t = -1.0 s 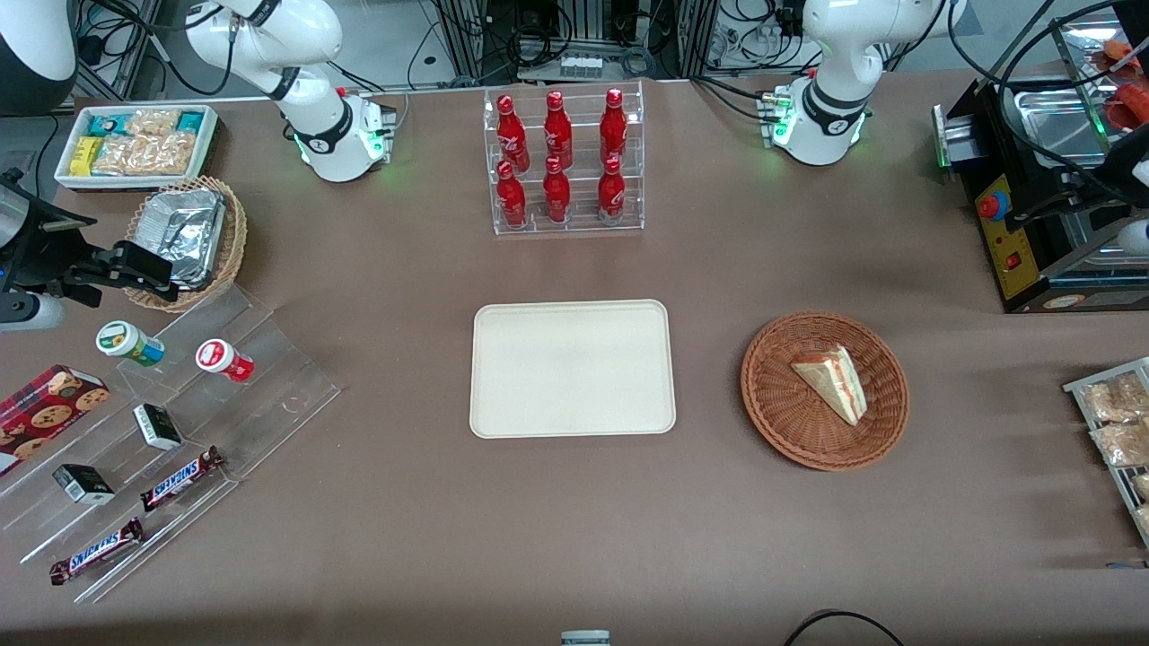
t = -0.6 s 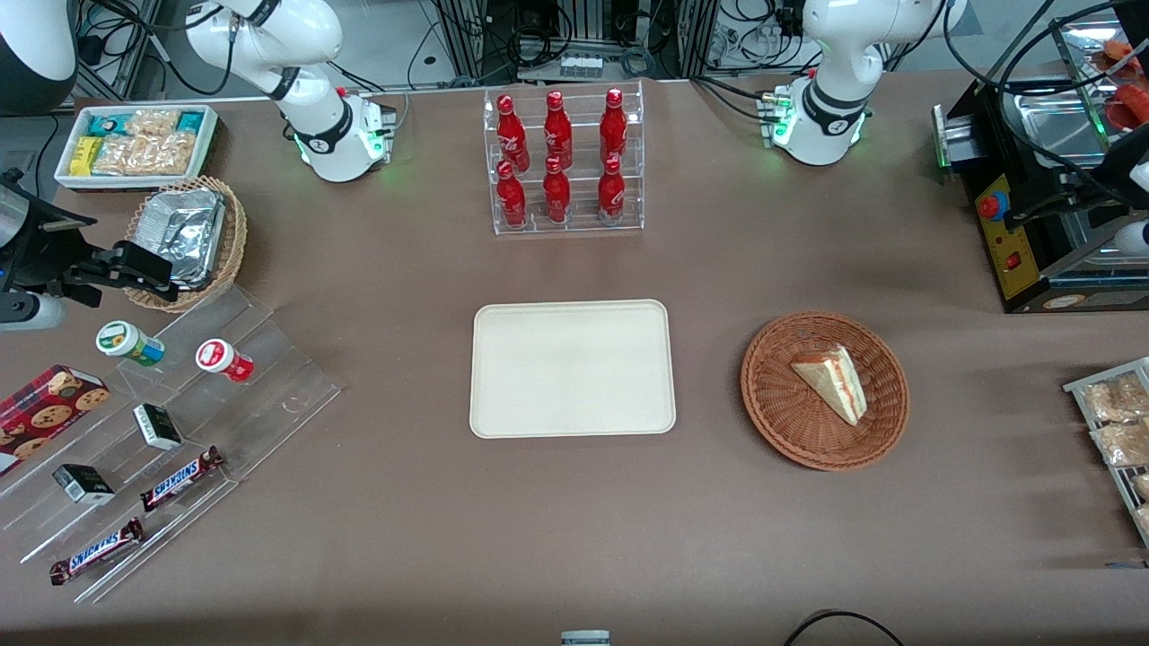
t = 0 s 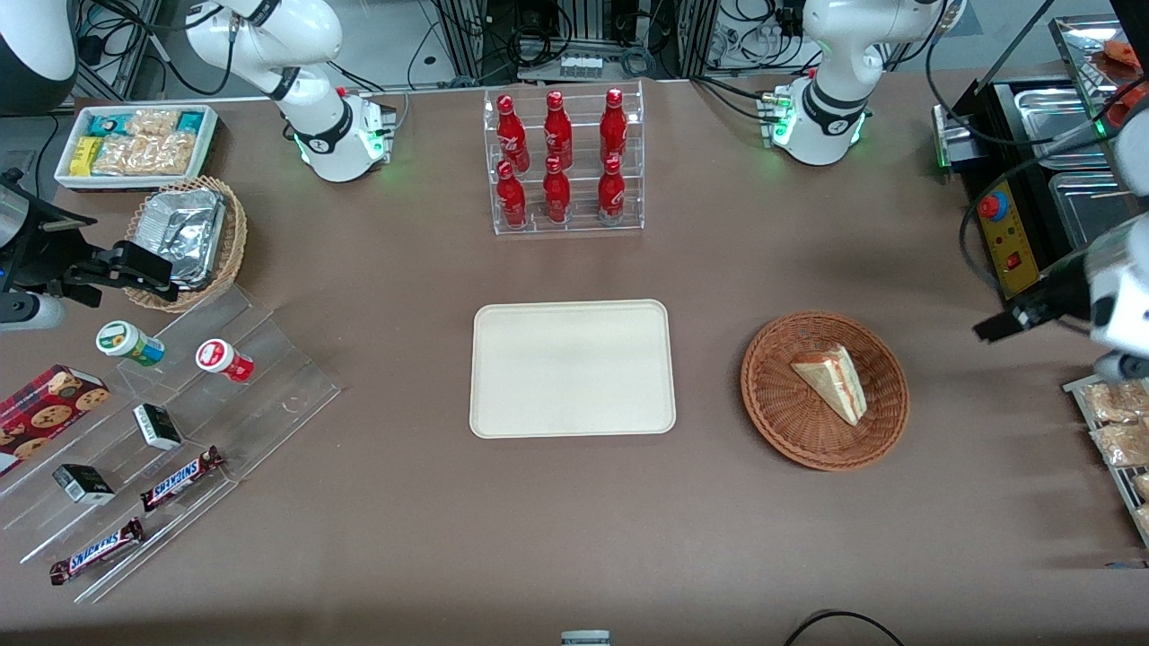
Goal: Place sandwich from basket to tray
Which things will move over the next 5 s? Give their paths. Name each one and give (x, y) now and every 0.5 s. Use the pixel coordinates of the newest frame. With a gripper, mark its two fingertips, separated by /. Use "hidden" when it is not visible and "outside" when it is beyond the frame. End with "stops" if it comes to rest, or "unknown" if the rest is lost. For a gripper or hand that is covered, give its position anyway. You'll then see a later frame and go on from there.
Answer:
triangular sandwich: (833, 382) (833, 382) (833, 382) (833, 382) (833, 382) (833, 382) (835, 384) (796, 373) (721, 369) (625, 368) (605, 365)
gripper: (979, 334)/(1034, 305) (914, 392)/(947, 349) (847, 396)/(880, 358) (841, 395)/(872, 358) (833, 390)/(863, 355) (822, 382)/(851, 347) (830, 375)/(841, 360) (815, 362)/(825, 351) (687, 331)/(700, 324) (612, 330)/(623, 326) (602, 336)/(610, 334)

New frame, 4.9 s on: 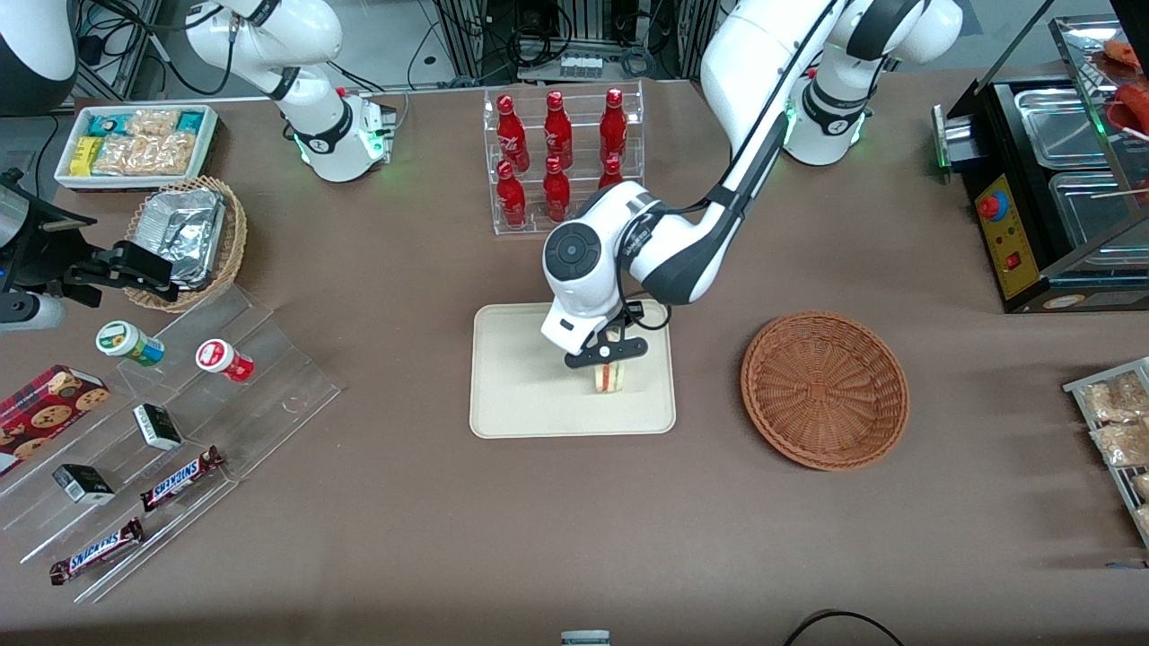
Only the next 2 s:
gripper: (605, 334)/(613, 332) (596, 340)/(604, 339) (591, 341)/(607, 338) (584, 337)/(634, 326) (695, 295)/(755, 269)

